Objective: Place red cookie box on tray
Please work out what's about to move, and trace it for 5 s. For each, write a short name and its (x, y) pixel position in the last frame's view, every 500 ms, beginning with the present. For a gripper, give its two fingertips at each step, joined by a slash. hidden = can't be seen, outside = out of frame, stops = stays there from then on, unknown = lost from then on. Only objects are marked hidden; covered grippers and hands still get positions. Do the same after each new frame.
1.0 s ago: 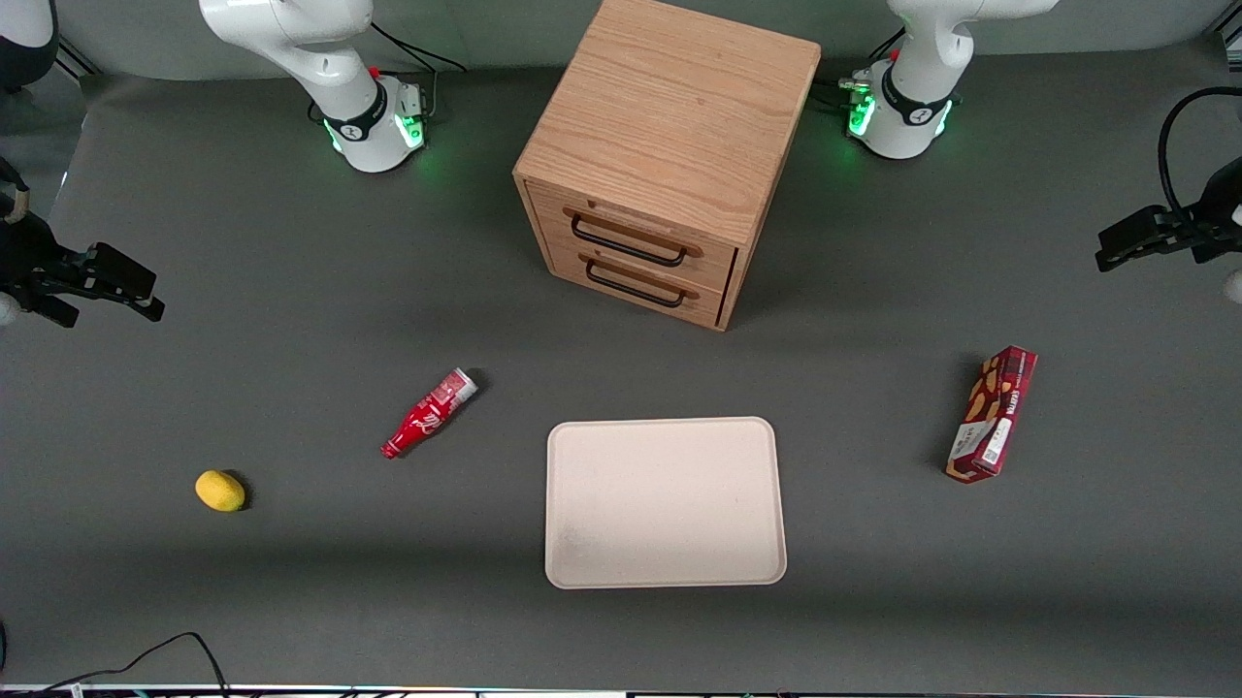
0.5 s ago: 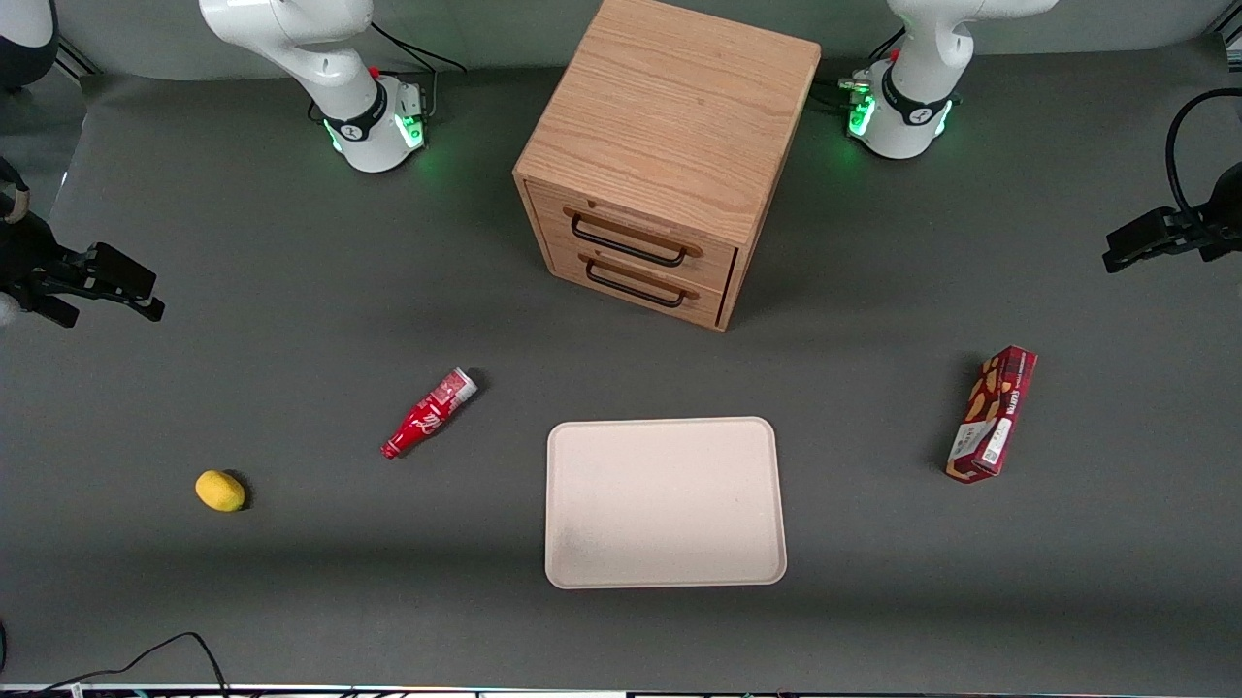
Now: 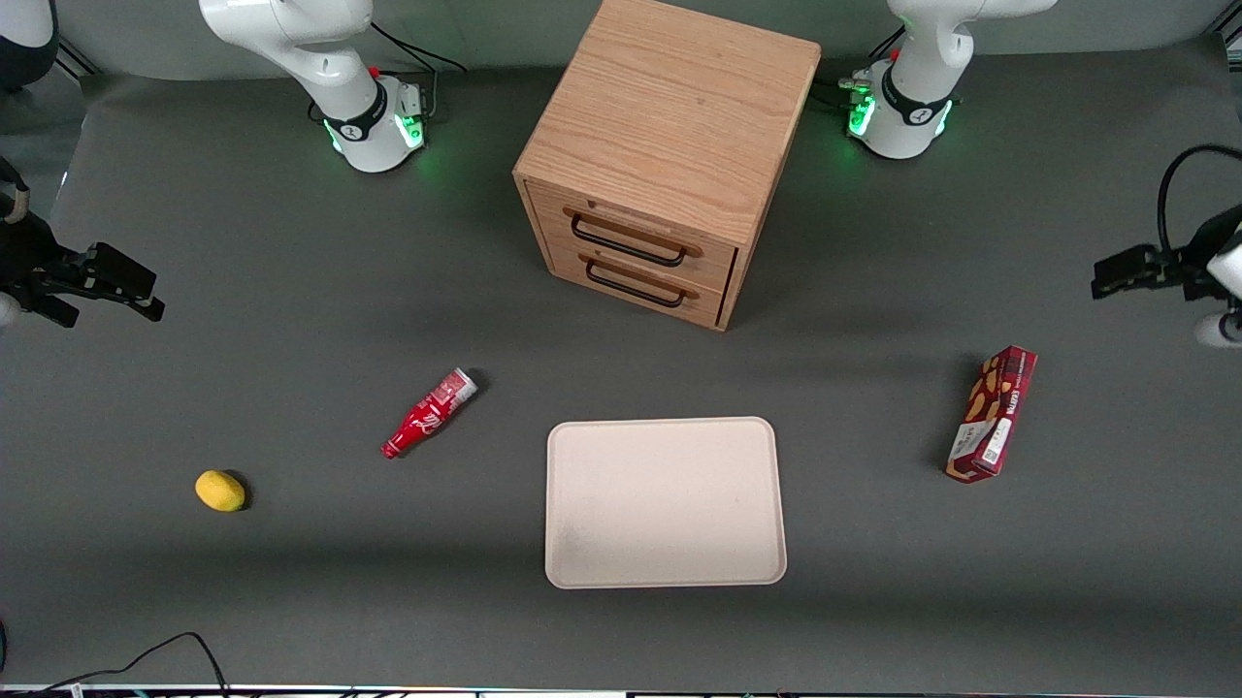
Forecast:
red cookie box: (992, 413) (992, 413) (992, 413) (992, 413) (992, 413) (992, 413) (992, 413) (995, 412) (1038, 382) (1109, 315) (1055, 309)
gripper: (1095, 289)/(1180, 290) (1052, 375)/(1126, 378) (1010, 402)/(1076, 415) (987, 406)/(1048, 420) (973, 412)/(1030, 428) (977, 413)/(1033, 430) (978, 415)/(1026, 430) (995, 423)/(1002, 425) (1035, 396)/(1041, 398) (1132, 313)/(1140, 315) (1056, 317)/(1064, 318)

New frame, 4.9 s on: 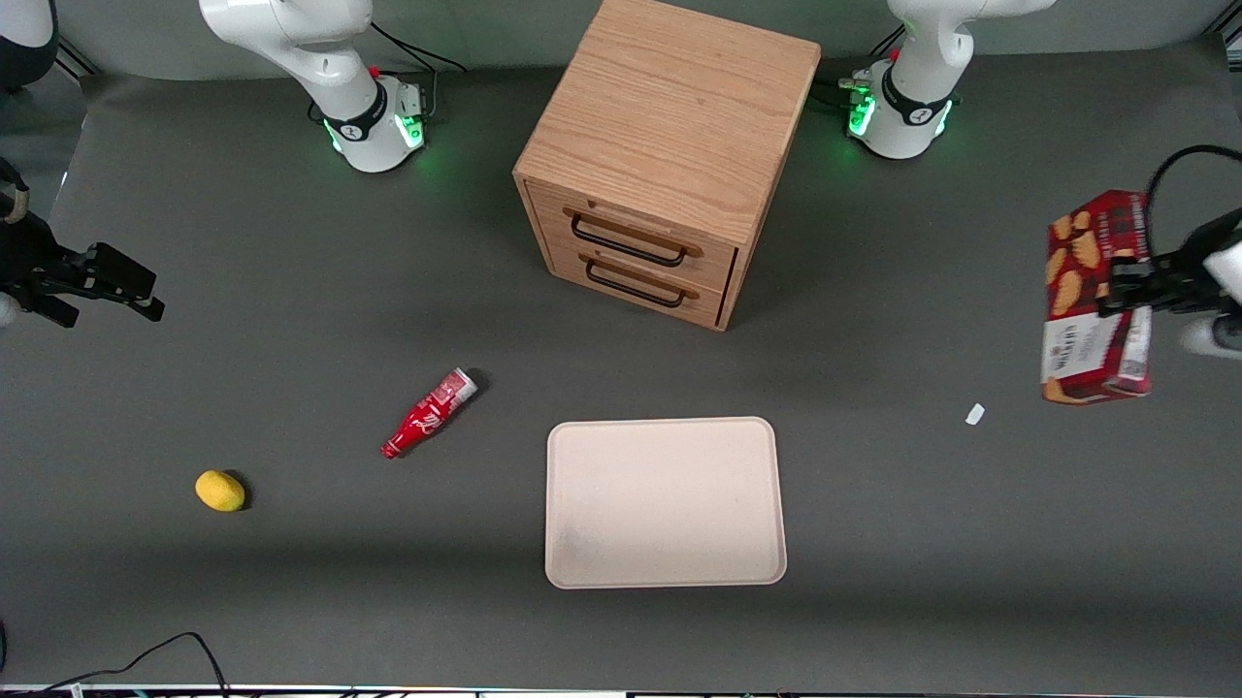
red cookie box: (1096, 297) (941, 343) (789, 439) (759, 477) (755, 491) (749, 500) stops
gripper: (1102, 309)/(1110, 311) (947, 354)/(955, 354) (788, 453)/(795, 453) (759, 488)/(765, 488) (750, 502)/(756, 502) (748, 512)/(754, 512) (736, 513)/(753, 513) (717, 511)/(774, 512) (717, 511)/(774, 512) (766, 491)/(830, 491) (903, 426)/(982, 425)

